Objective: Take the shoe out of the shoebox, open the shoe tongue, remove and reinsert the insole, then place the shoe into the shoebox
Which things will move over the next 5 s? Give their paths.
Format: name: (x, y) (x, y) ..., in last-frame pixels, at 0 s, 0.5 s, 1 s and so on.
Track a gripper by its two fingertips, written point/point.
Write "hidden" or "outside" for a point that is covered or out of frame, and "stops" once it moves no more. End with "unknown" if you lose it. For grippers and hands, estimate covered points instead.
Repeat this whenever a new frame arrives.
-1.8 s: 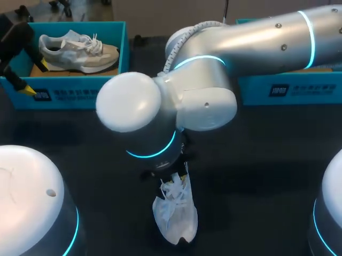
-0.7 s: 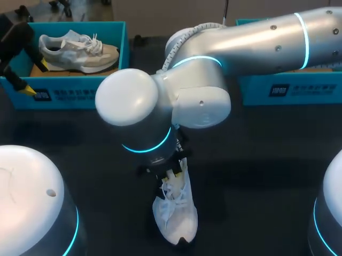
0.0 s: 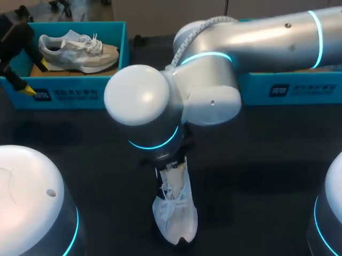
white sneaker: (175, 192) (175, 192) (175, 192) (175, 192) (175, 192) (175, 192) (175, 192) (175, 191) (176, 181) (191, 158) (206, 137)
robot's right gripper: (167, 169)/(176, 166) (154, 157)/(181, 143) (158, 151)/(179, 128) (161, 150)/(174, 124) (165, 150)/(172, 124) (165, 154)/(168, 128) (169, 157)/(171, 133) (170, 151)/(171, 143) (176, 137)/(176, 133) (188, 111)/(189, 108) (206, 89)/(206, 85)

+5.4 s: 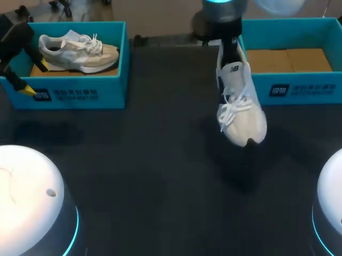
white sneaker: (240, 96) (243, 86) (279, 39) (284, 32) (317, 16) (315, 19) (301, 21) (300, 20) (300, 19) (301, 25) (300, 34)
robot's right gripper: (231, 52)/(231, 48) (240, 40)/(240, 37) outside outside outside outside outside outside outside outside outside

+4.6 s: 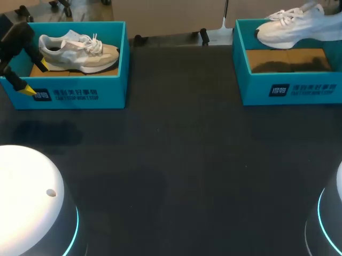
white sneaker: (302, 27) (300, 35) (297, 42) (299, 47) (300, 52) (300, 57) (301, 60) (300, 66) (298, 71) (296, 74) (294, 75)
robot's right gripper: outside outside (341, 36)/outside outside outside outside outside outside (341, 75)/outside (337, 76)/(341, 76) (335, 79)/(338, 79)

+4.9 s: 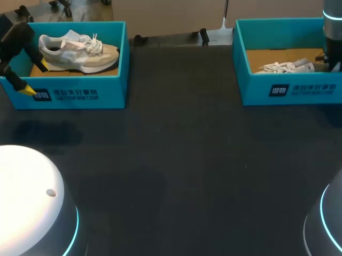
robot's left gripper: (46, 73)/(34, 94) (46, 73)/(34, 94) (46, 73)/(34, 94) (46, 73)/(35, 94) (46, 73)/(35, 94) (46, 73)/(34, 94) (39, 67)/(23, 88) (36, 53)/(15, 71) (22, 41)/outside (27, 40)/(1, 49) (32, 36)/(6, 41)
robot's right gripper: (335, 79)/(339, 78) (334, 80)/(339, 80) (329, 73)/outside (328, 61)/outside (322, 59)/outside (314, 65)/outside stops

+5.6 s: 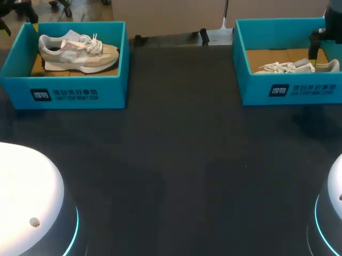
beige and white sneaker: (78, 53) (78, 53) (78, 53) (78, 53) (78, 53) (78, 53) (78, 53) (78, 53) (78, 54) (76, 54) (74, 42)
robot's left gripper: (35, 30)/(11, 35) (38, 31)/(15, 35) (44, 36)/(21, 38) (48, 39)/(25, 40) (52, 44)/(29, 44) (55, 49)/(33, 50) (57, 53)/(35, 54) (56, 56)/(35, 57) (51, 57)/(39, 58) (44, 57)/(40, 57) (42, 47)/(38, 47)

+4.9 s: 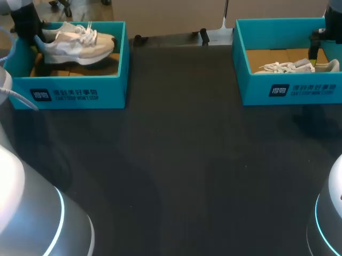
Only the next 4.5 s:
beige and white sneaker: (75, 45) (69, 30) (78, 35) (86, 39) (98, 52) (110, 61) (129, 94) (147, 119) (168, 147) (181, 165)
robot's left gripper: (43, 49)/(39, 50) (38, 35)/(34, 36) (31, 19)/(26, 20) (43, 35)/(38, 35) (57, 66)/(51, 66) (65, 74)/(59, 75) (71, 86)/(64, 87) (98, 114)/(92, 114) (107, 129)/(101, 128) (129, 149)/(123, 149)

